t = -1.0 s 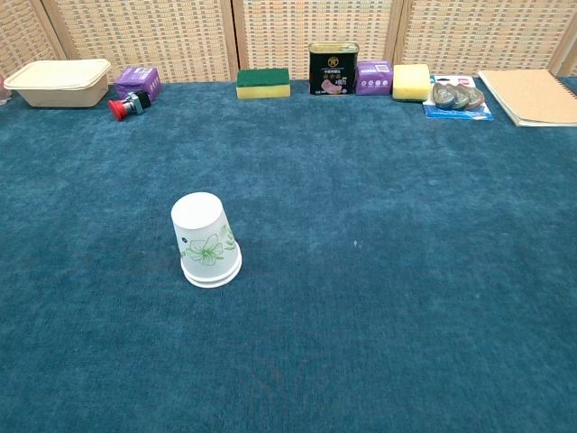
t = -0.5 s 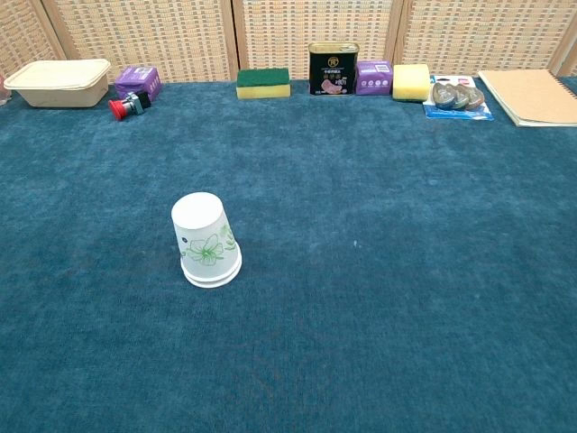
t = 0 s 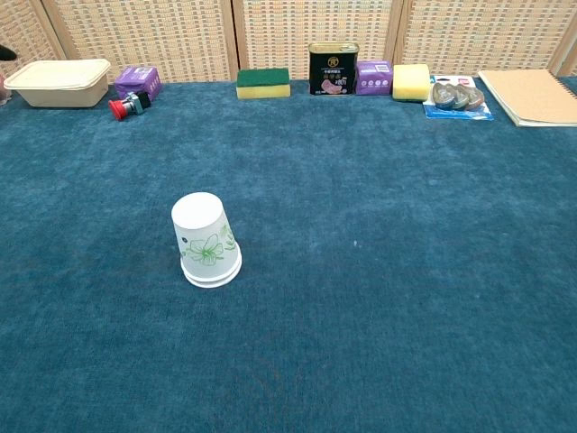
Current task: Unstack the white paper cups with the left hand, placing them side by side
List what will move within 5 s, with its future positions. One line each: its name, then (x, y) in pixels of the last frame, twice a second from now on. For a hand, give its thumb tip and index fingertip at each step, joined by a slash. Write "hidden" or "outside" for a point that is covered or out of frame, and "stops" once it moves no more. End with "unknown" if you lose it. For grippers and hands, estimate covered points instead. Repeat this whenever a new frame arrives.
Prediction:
white paper cup with green flower print: (206, 237) (206, 237) (206, 237) (206, 237) (206, 237) (206, 237) (206, 235) (194, 202) (159, 172) (131, 186) (131, 223)
left robot hand: (0, 185)/(15, 57) (101, 227)/(172, 113) (149, 240)/(214, 135) (169, 236)/(216, 172) (178, 237)/(217, 187) (180, 231)/(214, 191) (181, 226)/(213, 190) (163, 192)/(198, 152) (122, 159)/(158, 118) (93, 175)/(128, 136) (95, 214)/(128, 177)

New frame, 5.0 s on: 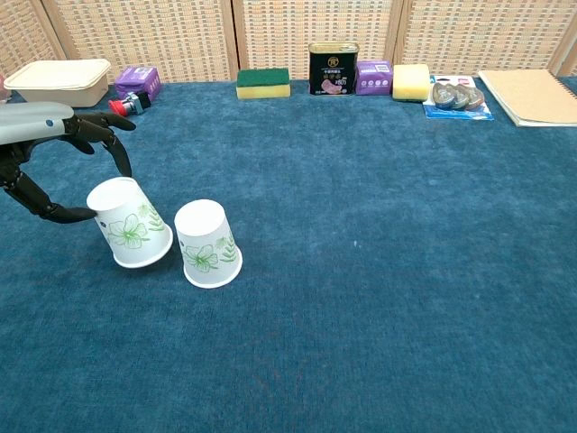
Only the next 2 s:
white paper cup with green flower print: (131, 223) (133, 230) (137, 231) (140, 236) (140, 239)
left robot hand: (95, 214)/(128, 177) (101, 220)/(133, 185) (106, 221)/(138, 187) (109, 223)/(145, 184) (101, 211)/(147, 133)

